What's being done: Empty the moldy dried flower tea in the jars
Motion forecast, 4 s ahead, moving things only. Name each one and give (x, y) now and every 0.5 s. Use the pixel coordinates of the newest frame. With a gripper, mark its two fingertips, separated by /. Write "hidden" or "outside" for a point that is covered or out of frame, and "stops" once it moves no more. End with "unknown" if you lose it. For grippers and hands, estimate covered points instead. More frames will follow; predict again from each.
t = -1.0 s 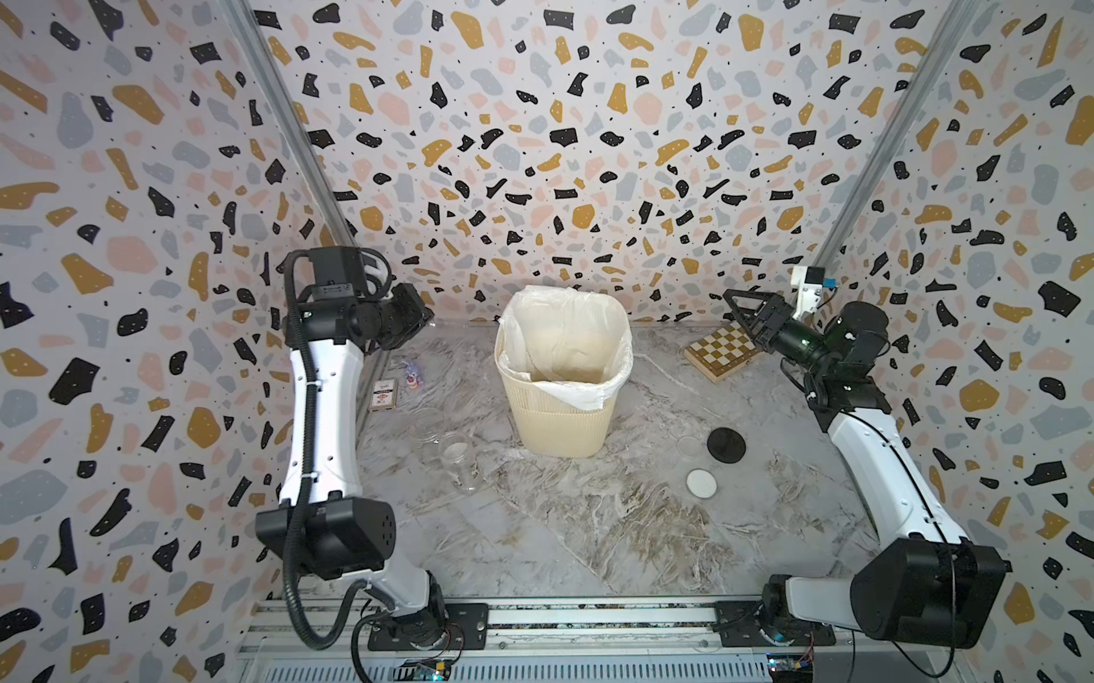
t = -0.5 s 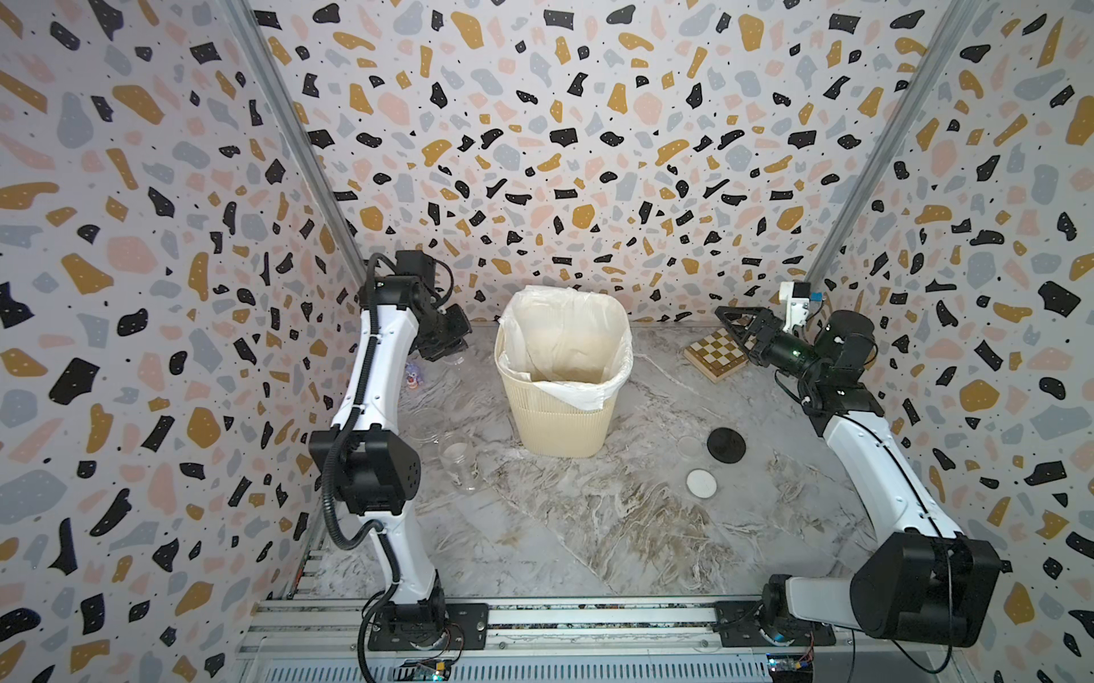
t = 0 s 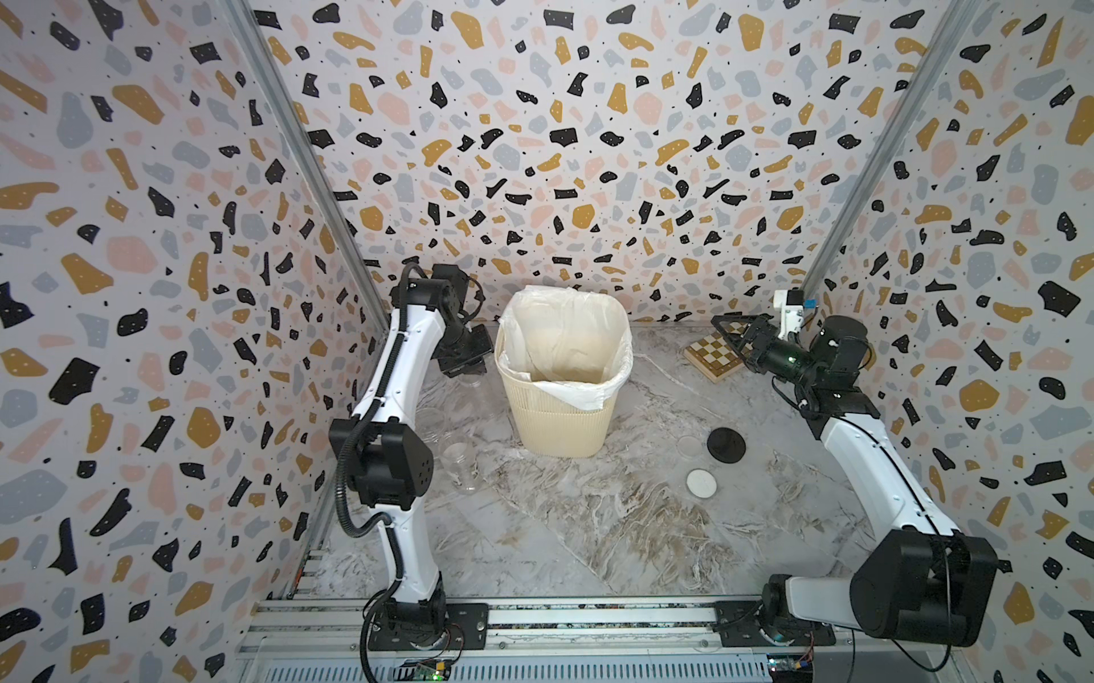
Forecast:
clear jar: (460, 464) (460, 464) (460, 464) (460, 464) (460, 464) (460, 464) (463, 466) (485, 476) (520, 480)
left gripper: (487, 367)/(473, 372) (496, 374)/(481, 379) (497, 372)/(482, 377) (484, 359)/(471, 361) (432, 371)/(424, 357) (436, 400)/(429, 386) (460, 429)/(455, 413) (477, 449)/(472, 429) (479, 449)/(475, 429)
right gripper: (713, 319)/(728, 341) (711, 321)/(728, 345) (711, 323)/(728, 345) (711, 324)/(728, 346) (713, 331)/(725, 353) (727, 374)/(723, 394) (732, 394)/(725, 417) (709, 418)/(704, 442) (713, 423)/(707, 446)

